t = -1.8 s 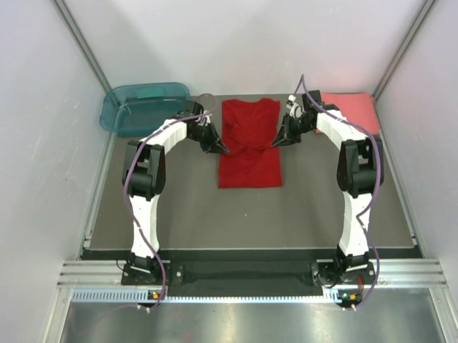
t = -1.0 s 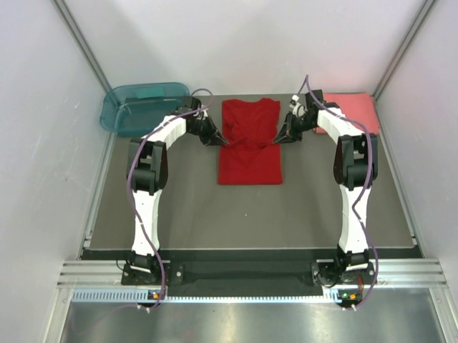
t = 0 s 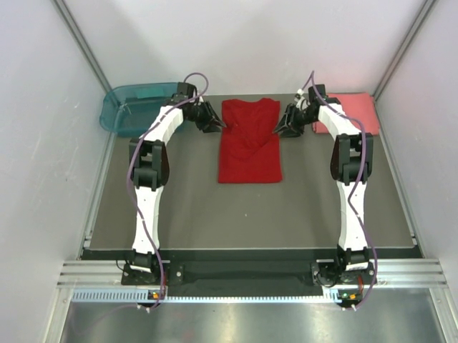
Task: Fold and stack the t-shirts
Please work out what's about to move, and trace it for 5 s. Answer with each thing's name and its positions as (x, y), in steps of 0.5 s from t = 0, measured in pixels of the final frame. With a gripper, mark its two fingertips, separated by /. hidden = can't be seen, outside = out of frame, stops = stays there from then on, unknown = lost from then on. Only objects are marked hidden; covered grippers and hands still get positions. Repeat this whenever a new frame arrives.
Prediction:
dark red t-shirt: (250, 142) (250, 142) (250, 142) (250, 142) (250, 142) (250, 142) (248, 155) (248, 162) (248, 168) (248, 174) (248, 174)
robot's left gripper: (220, 130)/(225, 126) (230, 147)/(234, 144) (229, 172)/(230, 171) (217, 174)/(226, 170) (215, 186)/(224, 180) (222, 184)/(224, 182) (222, 200)/(222, 200) (211, 218)/(222, 214) (232, 173)/(240, 170) (217, 172)/(227, 168) (216, 175)/(224, 171)
robot's right gripper: (274, 133)/(279, 137) (275, 143)/(284, 147) (271, 175)/(274, 176) (277, 173)/(284, 175) (276, 181)/(285, 186) (275, 180)/(279, 182) (281, 195)/(281, 195) (286, 202)/(294, 204) (269, 161)/(277, 162) (273, 167)/(282, 167) (271, 169)/(276, 169)

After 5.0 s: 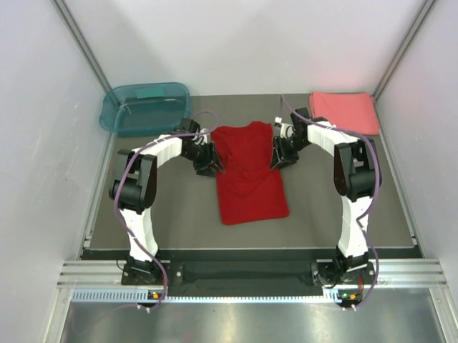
robot's left gripper: (216, 175)/(224, 171) (220, 171)/(220, 171) (216, 172)/(218, 170) (202, 173)/(212, 169) (227, 167)/(231, 164) (229, 171)/(232, 169) (212, 168)/(218, 166) (220, 205)/(229, 208) (215, 226)/(228, 226) (217, 225)/(224, 217) (220, 225)/(225, 216)
robot's right gripper: (271, 169)/(276, 169) (274, 168)/(274, 168) (275, 167)/(277, 167) (279, 165)/(289, 165) (265, 166)/(267, 166) (268, 169)/(270, 170) (275, 164)/(283, 165) (272, 202)/(284, 196) (276, 223)/(292, 220) (284, 214)/(294, 221) (281, 209)/(288, 216)

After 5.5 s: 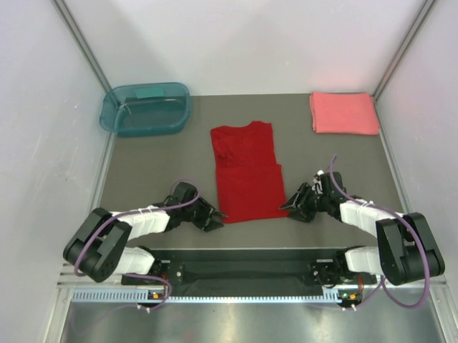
dark red t-shirt: (248, 173) (248, 173) (248, 173) (248, 183) (245, 187) (244, 170) (244, 162) stops
robot's left gripper: (223, 224)/(227, 216) (226, 222)/(228, 217) (227, 220)/(227, 220) (222, 229)/(222, 229) (218, 225)/(218, 225) (215, 155)/(215, 155) (217, 149)/(217, 149) (216, 143)/(216, 143) (216, 141)/(216, 141) (206, 129)/(211, 125) (230, 141)/(231, 140)
robot's right gripper: (282, 207)/(288, 214) (280, 206)/(286, 213) (283, 212)/(283, 212) (283, 225)/(283, 225) (281, 221)/(281, 221) (274, 151)/(274, 151) (268, 143)/(268, 143) (265, 139)/(265, 139) (266, 135)/(266, 136) (271, 117)/(278, 123) (252, 148)/(252, 149)

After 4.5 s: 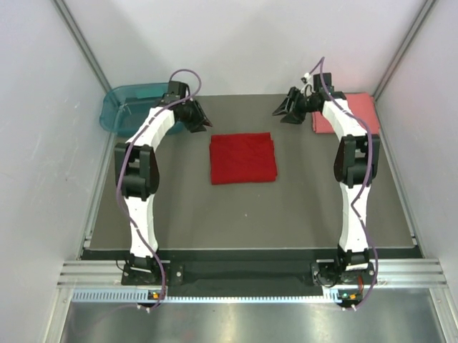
robot's left gripper: (206, 129)/(211, 126) (231, 140)/(231, 140) (233, 144)/(233, 144) (227, 139)/(227, 139) (226, 137)/(226, 137) (228, 128)/(229, 127) (230, 141)/(231, 141) (228, 142)/(228, 142) (241, 159)/(242, 159) (228, 175)/(228, 174) (224, 179)/(225, 179)
robot's right gripper: (272, 116)/(279, 122) (250, 150)/(251, 151) (254, 134)/(254, 134) (260, 135)/(260, 136) (265, 127)/(265, 128) (267, 124)/(267, 124) (243, 160)/(244, 160) (256, 174)/(256, 175) (246, 166)/(246, 166) (258, 180)/(259, 181) (258, 176)/(259, 176)

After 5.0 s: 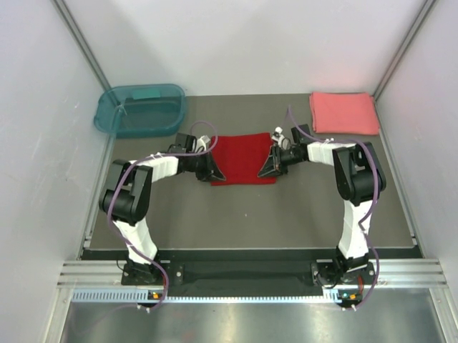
robot's left gripper: (224, 179)/(225, 179) (217, 191)/(219, 190) (242, 181)/(252, 185) (257, 188)/(264, 198) (264, 180)/(267, 187) (270, 181)/(270, 181) (269, 179)/(269, 179) (267, 173)/(267, 173) (265, 170)/(265, 170) (263, 167)/(263, 167) (263, 166)/(263, 166)
robot's right gripper: (258, 176)/(259, 176) (268, 186)/(269, 187) (285, 167)/(291, 171) (306, 163)/(313, 169) (309, 167)/(317, 174) (311, 165)/(318, 173) (306, 166)/(313, 176) (292, 153)/(299, 164) (273, 148)/(280, 159) (264, 148)/(270, 157) (260, 144)/(266, 151)

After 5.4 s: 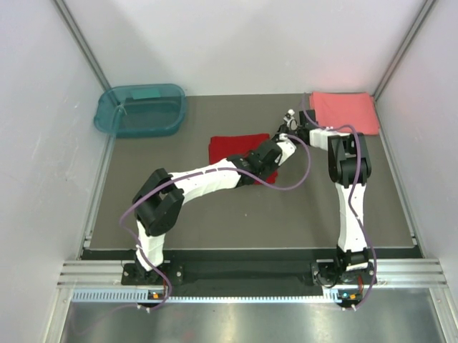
dark red t-shirt: (243, 159) (255, 155) (288, 132) (309, 115) (313, 110) (318, 106) (323, 100) (330, 101) (334, 101) (337, 102) (339, 104)
robot's left gripper: (261, 165)/(265, 170) (226, 154)/(237, 158) (214, 170)/(225, 174) (214, 166)/(225, 170) (215, 165)/(226, 167) (217, 165)/(227, 168) (219, 166)/(229, 169) (220, 166)/(230, 169) (223, 163)/(233, 165) (227, 159)/(237, 162) (227, 159)/(237, 161)
robot's right gripper: (262, 149)/(262, 149) (274, 141)/(274, 141) (301, 100)/(302, 100) (316, 91)/(316, 91) (323, 90)/(323, 89) (326, 85)/(326, 85) (331, 79)/(331, 79) (339, 81)/(339, 81) (342, 81)/(342, 81) (347, 83)/(347, 83) (352, 85)/(352, 85)

